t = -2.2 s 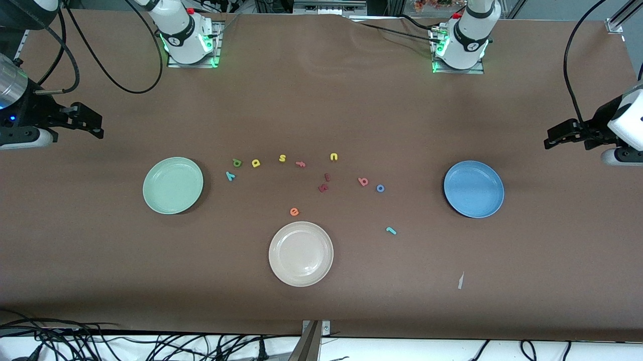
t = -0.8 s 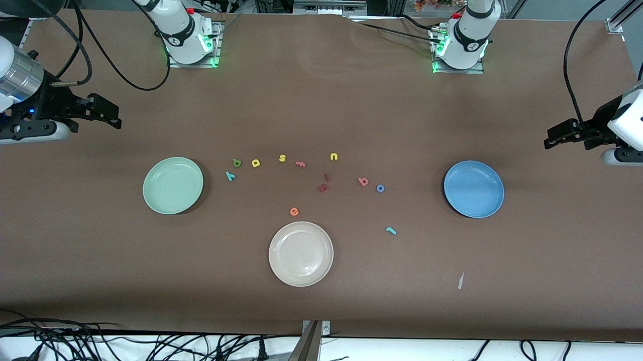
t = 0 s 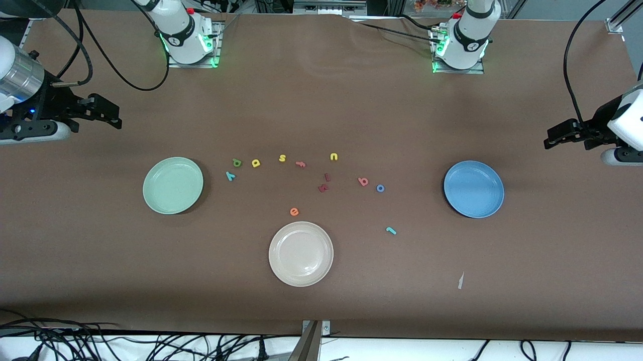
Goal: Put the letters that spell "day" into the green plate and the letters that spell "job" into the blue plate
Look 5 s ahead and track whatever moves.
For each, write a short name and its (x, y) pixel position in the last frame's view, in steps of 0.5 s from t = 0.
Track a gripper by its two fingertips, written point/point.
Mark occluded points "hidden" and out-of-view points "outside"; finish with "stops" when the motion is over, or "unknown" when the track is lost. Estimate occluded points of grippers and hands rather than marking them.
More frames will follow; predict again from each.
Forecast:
robot's left gripper: (546, 144)/(583, 144) (546, 144)/(583, 144) (546, 144)/(583, 144) (546, 144)/(583, 144) (546, 144)/(583, 144) (546, 144)/(583, 144) (543, 145)/(580, 146) (530, 149)/(564, 150) (467, 170)/(497, 170) (408, 175)/(435, 170) (381, 191)/(403, 178)
robot's right gripper: (81, 129)/(120, 126) (82, 130)/(121, 126) (87, 131)/(125, 127) (87, 131)/(125, 128) (88, 132)/(126, 128) (88, 132)/(126, 128) (88, 132)/(126, 128) (95, 135)/(132, 132) (139, 150)/(174, 149) (177, 170)/(207, 172) (199, 177)/(225, 184)

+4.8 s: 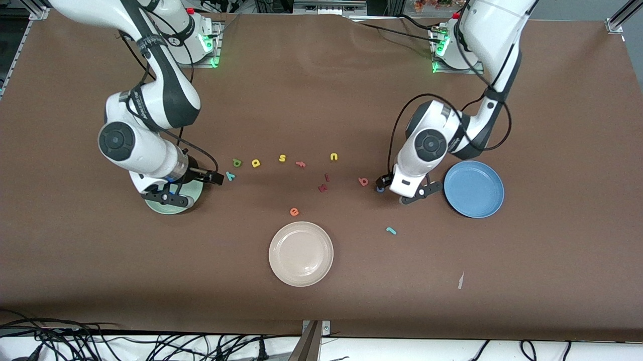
robot's left gripper: (385, 183)/(408, 173) (378, 197)/(398, 182) (375, 200)/(391, 185) (375, 197)/(385, 186) (376, 195)/(382, 188) (380, 196)/(385, 190) (399, 192)/(406, 187) (447, 190)/(455, 188) (468, 189)/(482, 189) (437, 205)/(462, 193) (404, 233)/(420, 211)
robot's right gripper: (192, 176)/(219, 181) (212, 178)/(237, 187) (218, 180)/(242, 190) (220, 175)/(242, 186) (221, 172)/(243, 182) (224, 173)/(241, 181) (226, 174)/(240, 180) (229, 175)/(236, 178) (228, 174)/(236, 178) (230, 173)/(239, 177) (234, 170)/(242, 174)

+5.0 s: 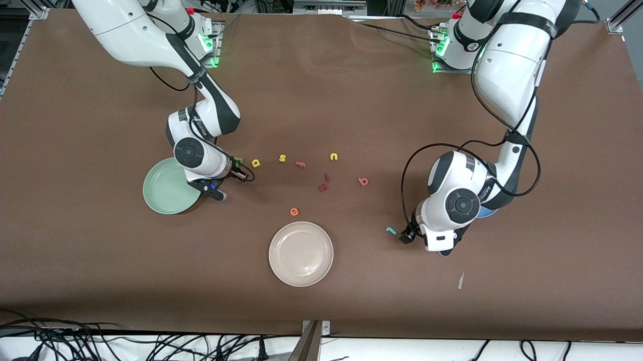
teal letter j: (391, 231) (391, 231) hidden hidden hidden (413, 234) hidden hidden (463, 175) stops
robot's left gripper: (403, 234)/(419, 212) (392, 240)/(405, 217) (390, 240)/(400, 218) (387, 238)/(395, 219) (390, 232)/(392, 227) (402, 237)/(403, 233) (432, 215)/(435, 212) (463, 184)/(466, 182) (461, 175)/(468, 174) (443, 184)/(466, 175) (384, 187)/(404, 171)
robot's right gripper: (234, 170)/(241, 174) (235, 170)/(241, 174) (238, 171)/(240, 172) (231, 165)/(244, 172) (234, 158)/(250, 166) (239, 157)/(254, 166) (251, 157)/(265, 168) (253, 158)/(265, 167) stops

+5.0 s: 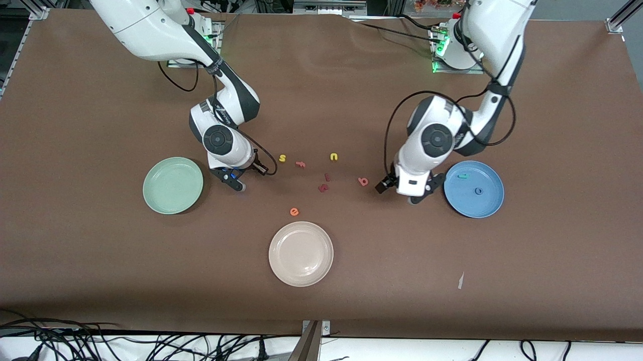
red letter b: (363, 182) hidden hidden hidden hidden hidden hidden (468, 186) stops
robot's left gripper: (382, 187)/(403, 171) (354, 186)/(374, 172) (353, 187)/(369, 176) (358, 185)/(364, 181) (395, 184)/(402, 180) (452, 180)/(460, 178) (468, 180)/(478, 181) (485, 179)/(515, 181) (507, 162)/(539, 162) (534, 149)/(568, 145) (549, 135)/(586, 130)
robot's right gripper: (254, 163)/(260, 167) (229, 166)/(236, 170) (192, 173)/(200, 175) (177, 173)/(192, 177) (197, 168)/(215, 174) (222, 163)/(241, 170) (231, 163)/(248, 169) (238, 162)/(254, 168) stops

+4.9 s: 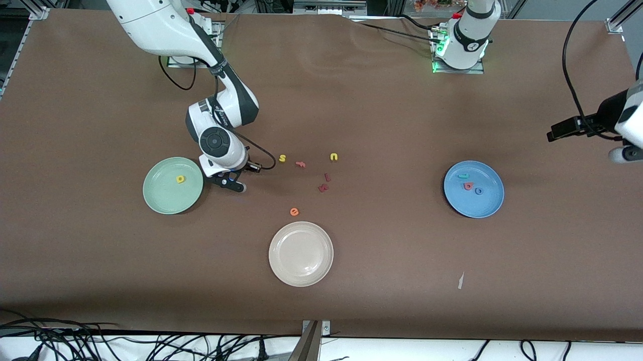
robot's left gripper: (548, 136)/(584, 132) (535, 130)/(573, 128) stops
robot's right gripper: (241, 165)/(252, 168) (240, 165)/(251, 169) (240, 166)/(251, 170) (241, 168)/(250, 171) (243, 168)/(249, 170) (241, 169)/(248, 171) (216, 178)/(223, 179) (171, 182)/(178, 182) (169, 178)/(187, 180) (206, 166)/(222, 175) (227, 157)/(239, 169)

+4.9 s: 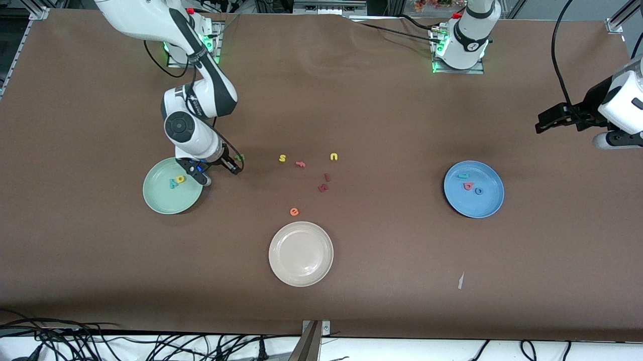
robot's right gripper: (224, 157)/(237, 169) (237, 152)/(247, 164) (238, 151)/(248, 162) (240, 153)/(247, 161) (239, 150)/(247, 159) (238, 150)/(246, 158) (235, 152)/(243, 160) (235, 154)/(242, 160) (231, 156)/(238, 162) (207, 156)/(215, 161) (177, 160)/(187, 166)

